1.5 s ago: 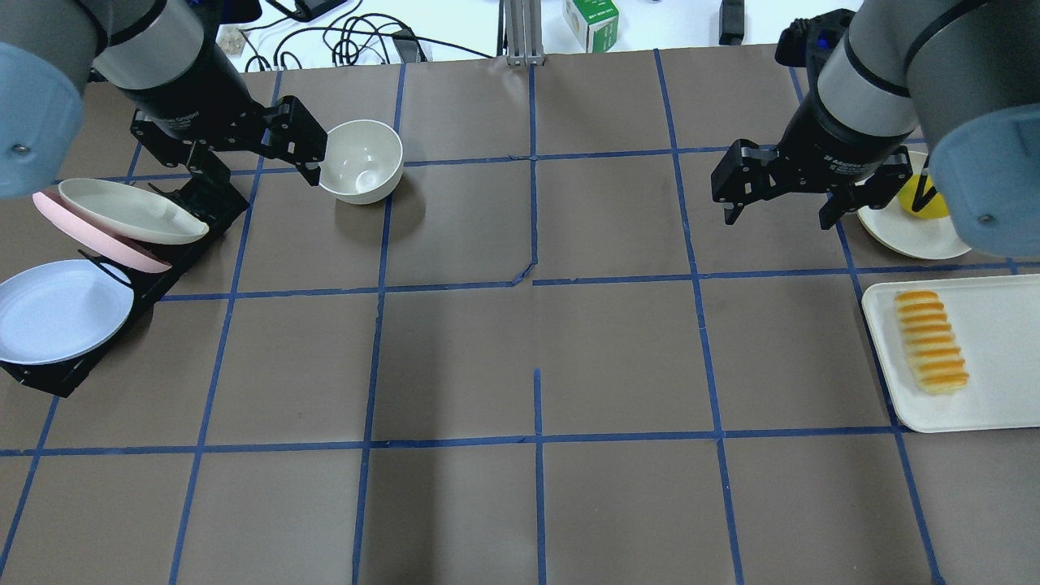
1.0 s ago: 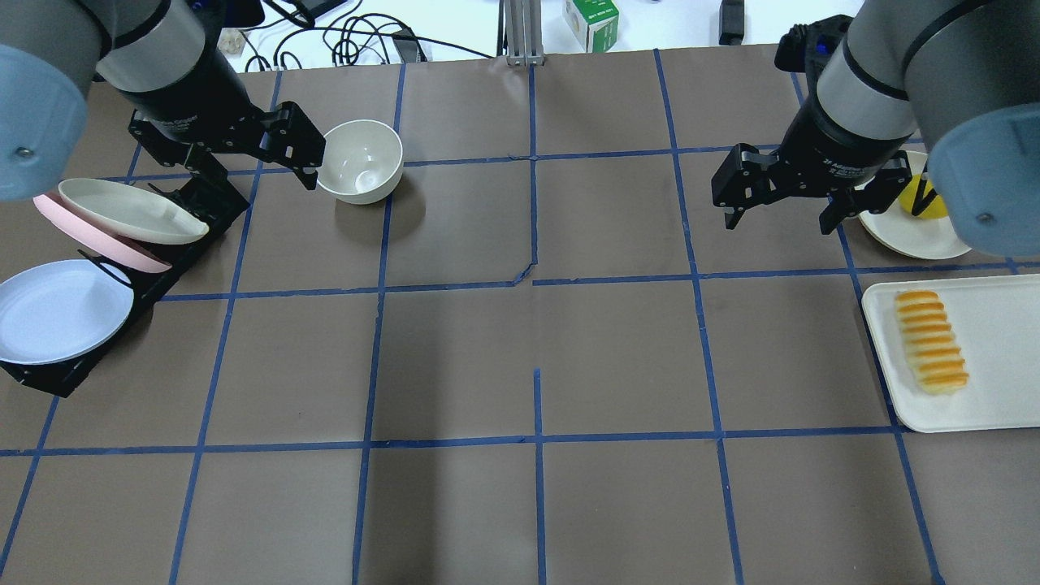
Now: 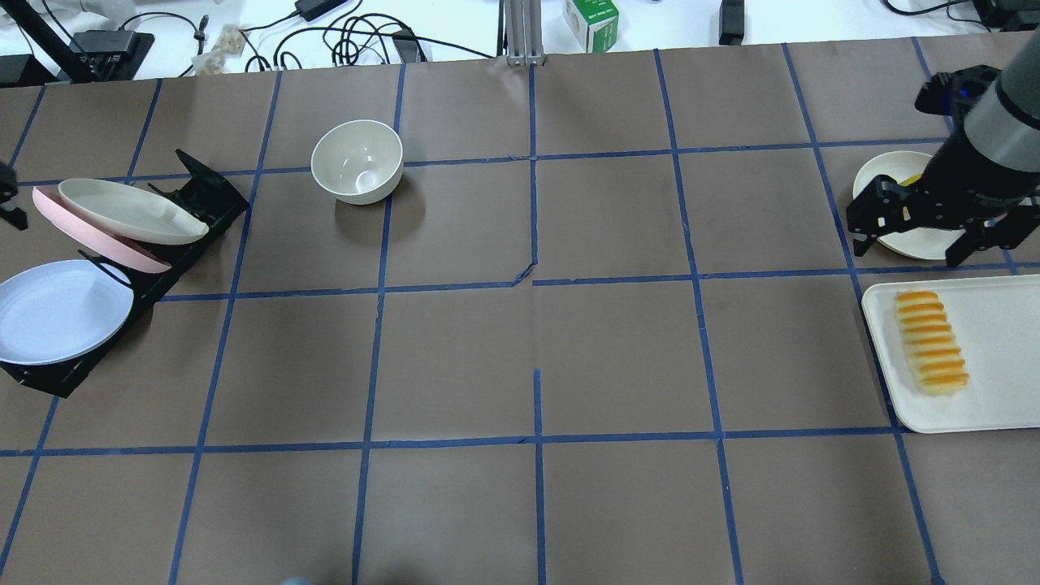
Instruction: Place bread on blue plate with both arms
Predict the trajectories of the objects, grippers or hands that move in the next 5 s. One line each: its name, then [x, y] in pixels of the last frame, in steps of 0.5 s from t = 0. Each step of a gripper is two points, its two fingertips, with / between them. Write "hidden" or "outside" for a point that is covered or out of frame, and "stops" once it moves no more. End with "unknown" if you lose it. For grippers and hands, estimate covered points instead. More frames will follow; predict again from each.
ridged yellow bread: [933, 341] [933, 341] [933, 341] [937, 341] [938, 334] [923, 279] [864, 219] [780, 196] [765, 195] stops
blue plate: [59, 312] [59, 312] [59, 312] [59, 312] [59, 312] [59, 312] [58, 313] [52, 317] [48, 320] [54, 327] [115, 316]
robot's left gripper: outside/[24, 223] outside outside outside outside outside outside outside outside outside [20, 343]/[20, 343]
robot's right gripper: [857, 251]/[943, 261] [908, 294]/[982, 299] [907, 330]/[972, 335] [897, 349]/[960, 354] [914, 355]/[953, 359] [929, 318]/[943, 319] [852, 235]/[864, 236] [764, 216]/[776, 218] [757, 217]/[769, 218] stops

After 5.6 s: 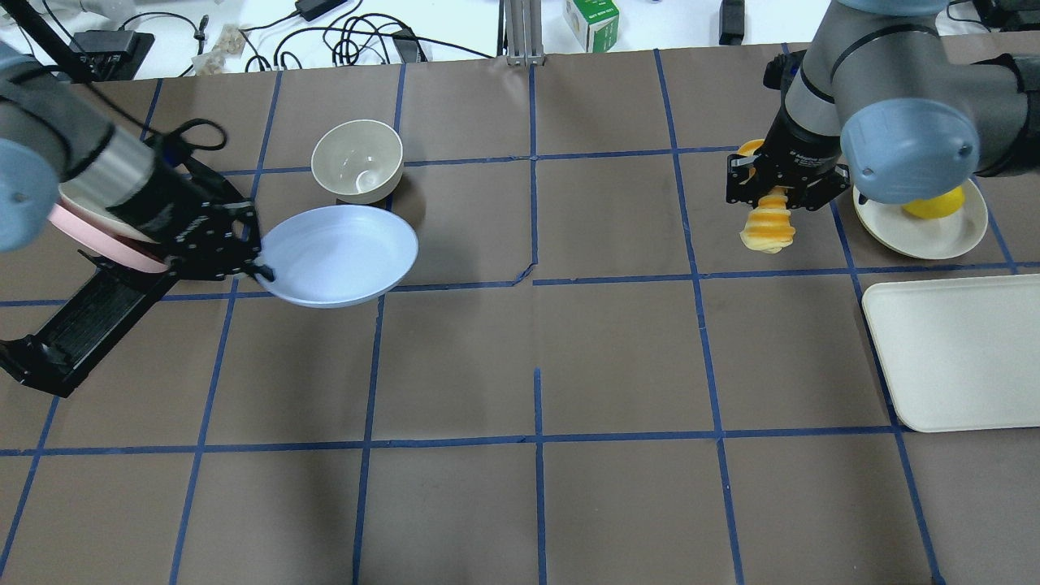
ridged yellow bread: [762, 197] [761, 200] [759, 201] [735, 199] [638, 214] [546, 260] [531, 288] [530, 294] stops
blue plate: [338, 255] [496, 268] [530, 288] [533, 296] stops
robot's left gripper: [309, 276]/[309, 276] [450, 291]/[450, 291] [479, 319]/[479, 319] [452, 304]/[479, 287] [369, 269]/[424, 237] [249, 226]/[324, 211] [208, 199]/[292, 193] [228, 194]/[311, 192] [239, 191]/[320, 189] [225, 187]/[309, 185] [219, 190]/[304, 181]
robot's right gripper: [755, 218]/[767, 219] [754, 222]/[765, 224] [752, 224]/[763, 226] [736, 221]/[747, 223] [635, 230]/[645, 232] [537, 281]/[547, 281] [525, 306]/[534, 307] [522, 314]/[536, 315] [504, 307]/[554, 310] [497, 280]/[555, 284] [574, 213]/[641, 218]

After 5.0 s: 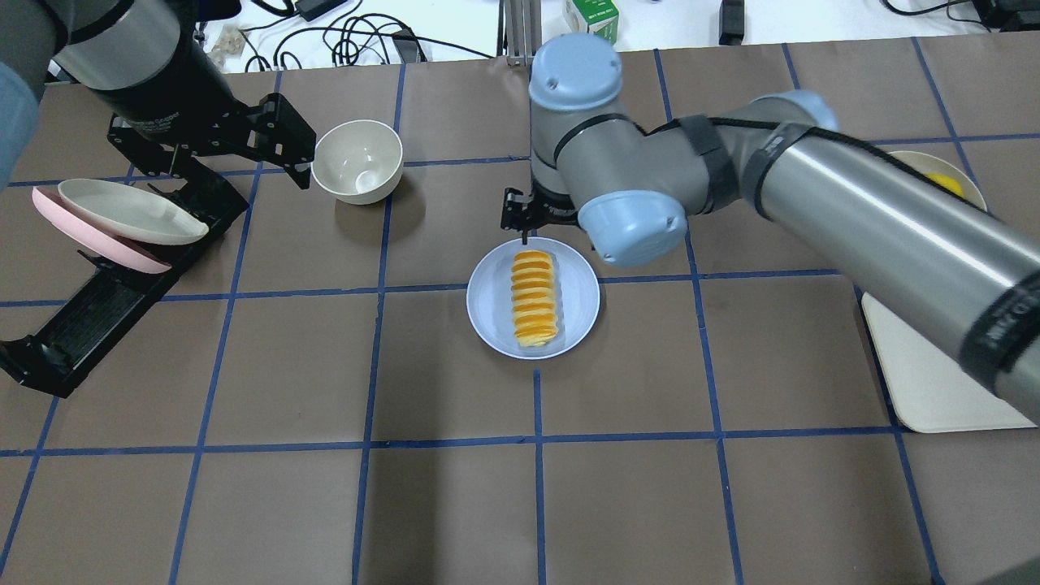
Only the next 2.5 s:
robot's right gripper: [574, 213]/[641, 218] [715, 156]/[797, 163] [730, 158]/[820, 166] [719, 170]/[808, 177] stops

